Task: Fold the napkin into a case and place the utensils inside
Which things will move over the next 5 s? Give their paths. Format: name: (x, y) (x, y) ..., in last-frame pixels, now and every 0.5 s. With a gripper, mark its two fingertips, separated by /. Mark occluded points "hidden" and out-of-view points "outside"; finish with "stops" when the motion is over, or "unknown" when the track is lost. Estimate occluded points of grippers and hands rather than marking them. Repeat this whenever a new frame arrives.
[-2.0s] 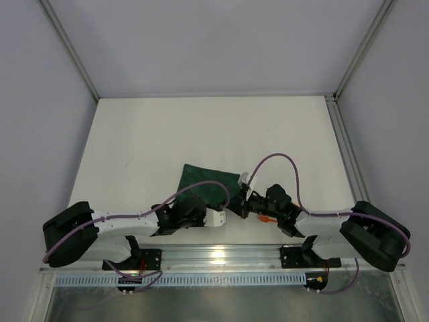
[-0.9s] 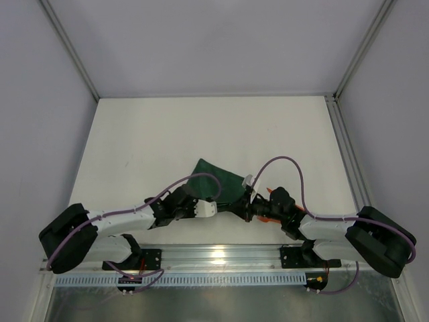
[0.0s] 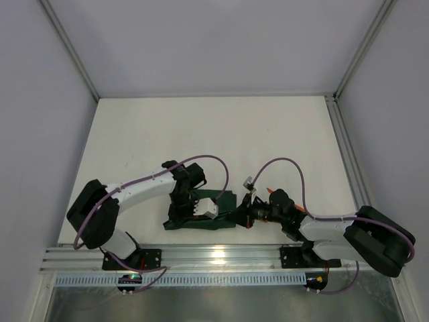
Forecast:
dark green napkin: (202, 209) (206, 205) (208, 203) (209, 202) (206, 202) (203, 203) (202, 203) (201, 204) (200, 206) stops
robot's left gripper: (179, 228)/(179, 228) (179, 218)/(179, 220) (179, 216)/(178, 222) (181, 214)/(181, 214) (172, 216)/(172, 216) (174, 206)/(174, 207) (173, 207)/(174, 209) (173, 193)/(177, 199) (181, 189)/(186, 194) stops
robot's right gripper: (226, 217)/(226, 217) (231, 214)/(231, 214) (231, 215)/(231, 215) (228, 210)/(228, 210) (227, 206)/(227, 206) (228, 207)/(228, 207) (227, 205)/(227, 205) (226, 208)/(226, 208) (225, 209)/(225, 209) (223, 214)/(223, 214) (223, 219)/(223, 219)

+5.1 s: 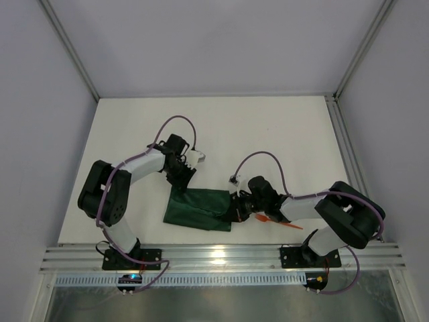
robot's left gripper: (183, 189)/(185, 192) (186, 185)/(190, 193) (176, 204)/(178, 207) (174, 211)/(174, 211) (171, 209)/(174, 214) (173, 201)/(177, 209) (168, 214)/(170, 220) (169, 217)/(169, 217) (168, 217)/(168, 217) (168, 217)/(168, 217) (166, 221)/(166, 221)
robot's right gripper: (223, 219)/(223, 219) (222, 217)/(222, 217) (221, 216)/(221, 216) (221, 216)/(221, 216) (221, 215)/(221, 215) (220, 214)/(220, 214) (220, 215)/(220, 215) (217, 213)/(221, 211) (210, 193)/(213, 191) (202, 202)/(202, 202) (201, 200)/(201, 200)

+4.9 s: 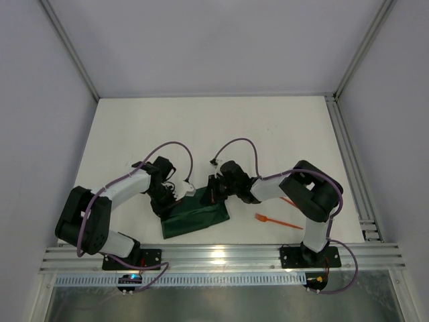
robot's left gripper: (167, 219)/(167, 219) (166, 222)/(166, 222) (166, 221)/(166, 221) (166, 218)/(167, 221) (175, 202)/(177, 206) (176, 228)/(176, 231) (171, 228)/(171, 232) (168, 231)/(168, 234) (168, 231)/(168, 234) (166, 227)/(166, 232) (162, 188)/(167, 195)
robot's right gripper: (201, 201)/(201, 201) (203, 199)/(203, 199) (199, 205)/(199, 205) (205, 216)/(205, 216) (205, 215)/(205, 215) (205, 215)/(205, 215) (205, 215)/(205, 215) (206, 215)/(206, 215) (199, 222)/(199, 222) (203, 223)/(203, 223) (203, 223)/(203, 223)

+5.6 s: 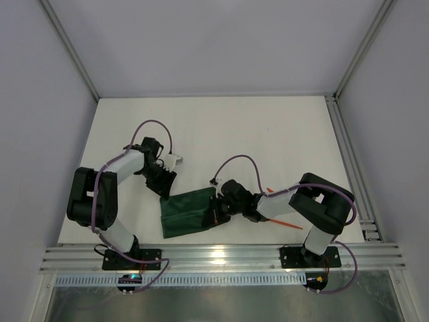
dark green napkin: (191, 212) (191, 212) (191, 212) (190, 217) (189, 221) (190, 221) (190, 221) (190, 222) (190, 223) (190, 224) (190, 226)
robot's left gripper: (163, 195)/(168, 199) (167, 202)/(167, 202) (169, 202)/(169, 202) (175, 222)/(175, 222) (173, 237)/(173, 237) (173, 239)/(173, 239) (174, 240)/(174, 240) (174, 239)/(174, 240) (174, 239)/(174, 240) (174, 233)/(173, 239) (179, 223)/(178, 235)
robot's right gripper: (203, 223)/(203, 223) (203, 223)/(203, 223) (201, 222)/(201, 222) (201, 222)/(201, 222) (201, 222)/(201, 222) (206, 214)/(209, 213) (202, 185)/(212, 184) (203, 187)/(209, 187) (206, 192)/(208, 192) (212, 201)/(212, 201) (214, 204)/(214, 204)

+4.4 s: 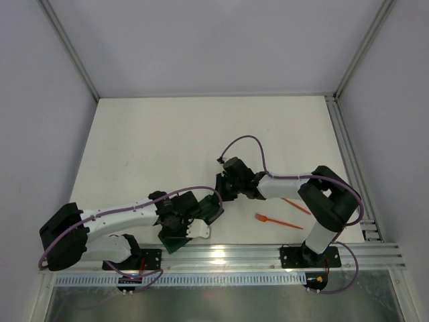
dark green napkin: (190, 224) (190, 226) (191, 228) (190, 222) (185, 208) (181, 202) (179, 203) (178, 205) (175, 212) (172, 216) (176, 197)
robot's left gripper: (174, 234)/(173, 239) (179, 223)/(178, 234) (177, 231)/(175, 242) (174, 235)/(173, 239) (166, 201)/(166, 205) (167, 189)/(168, 200) (155, 186)/(161, 192) (156, 199)/(156, 199) (150, 209)/(150, 209) (148, 212)/(148, 212) (152, 198)/(152, 198)
robot's right gripper: (212, 201)/(212, 201) (214, 203)/(214, 203) (216, 208)/(216, 208) (216, 208)/(216, 208) (213, 200)/(213, 200) (208, 196)/(208, 196) (207, 200)/(207, 200) (206, 202)/(206, 202) (204, 210)/(204, 210) (201, 217)/(201, 217) (206, 192)/(206, 192)

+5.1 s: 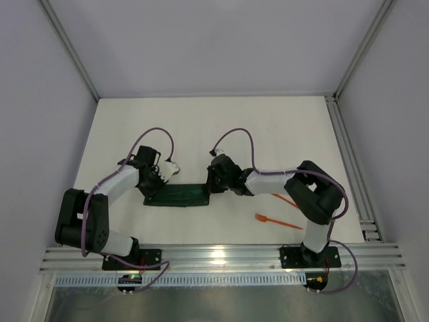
dark green napkin: (177, 195) (178, 191) (180, 187) (181, 184) (182, 184) (182, 184) (183, 184) (187, 184) stops
robot's left gripper: (153, 195)/(153, 195) (158, 180)/(158, 180) (157, 172)/(162, 177) (183, 190)/(185, 198) (186, 193)/(187, 198) (185, 196)/(185, 200) (187, 194)/(187, 194) (191, 194)/(191, 194) (193, 195)/(193, 195) (191, 193)/(192, 199) (197, 186)/(199, 196)
robot's right gripper: (206, 189)/(206, 189) (209, 178)/(209, 178) (208, 183)/(208, 183) (208, 183)/(208, 183) (208, 183)/(208, 183) (208, 184)/(208, 184) (207, 185)/(207, 185) (209, 189)/(209, 189) (212, 190)/(212, 190) (210, 193)/(210, 193) (209, 193)/(209, 193)

